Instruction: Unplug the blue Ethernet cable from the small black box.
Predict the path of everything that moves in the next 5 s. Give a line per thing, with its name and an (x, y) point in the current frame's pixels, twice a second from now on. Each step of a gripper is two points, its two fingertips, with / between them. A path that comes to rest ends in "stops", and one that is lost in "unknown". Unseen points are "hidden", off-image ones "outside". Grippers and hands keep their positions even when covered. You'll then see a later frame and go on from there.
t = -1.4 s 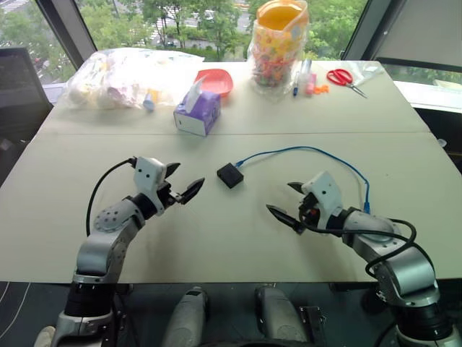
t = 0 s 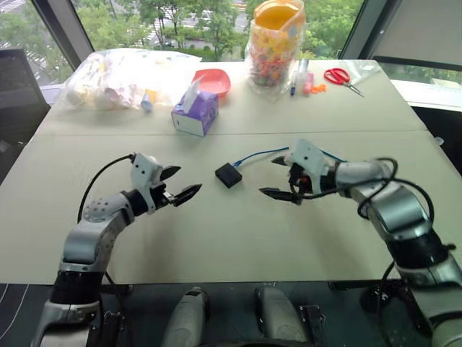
small black box: (230, 176) (223, 177) (215, 178) (209, 175) (209, 165) (209, 159) (208, 165) (210, 171) (211, 174) stops
blue Ethernet cable: (315, 157) (311, 157) (305, 157) (303, 157) (303, 159) (304, 159) (305, 163) (307, 171) (309, 174) (311, 176) (313, 177)
left gripper: (181, 167)/(202, 184) (177, 164)/(198, 181) (173, 164)/(194, 182) (174, 162)/(195, 180) (194, 153)/(210, 171) (210, 150)/(218, 164) (212, 161)/(216, 169) (214, 170)/(215, 178) (215, 172)/(214, 180) stops
right gripper: (258, 189)/(271, 161) (243, 180)/(248, 159) (232, 177)/(232, 166) (223, 172)/(222, 169) (222, 156)/(222, 158) (221, 145)/(223, 151) (222, 143)/(222, 170) (224, 169)/(230, 157) (225, 175)/(231, 158) (225, 175)/(230, 164) (225, 176)/(229, 170)

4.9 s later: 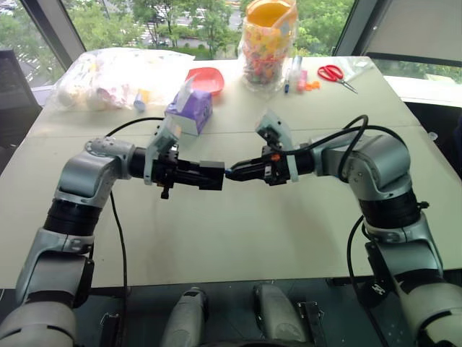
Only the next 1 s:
blue Ethernet cable: (312, 177) (322, 174) (334, 169)
right gripper: (225, 176)/(229, 169) (235, 166)/(239, 161) (248, 154)/(251, 149)

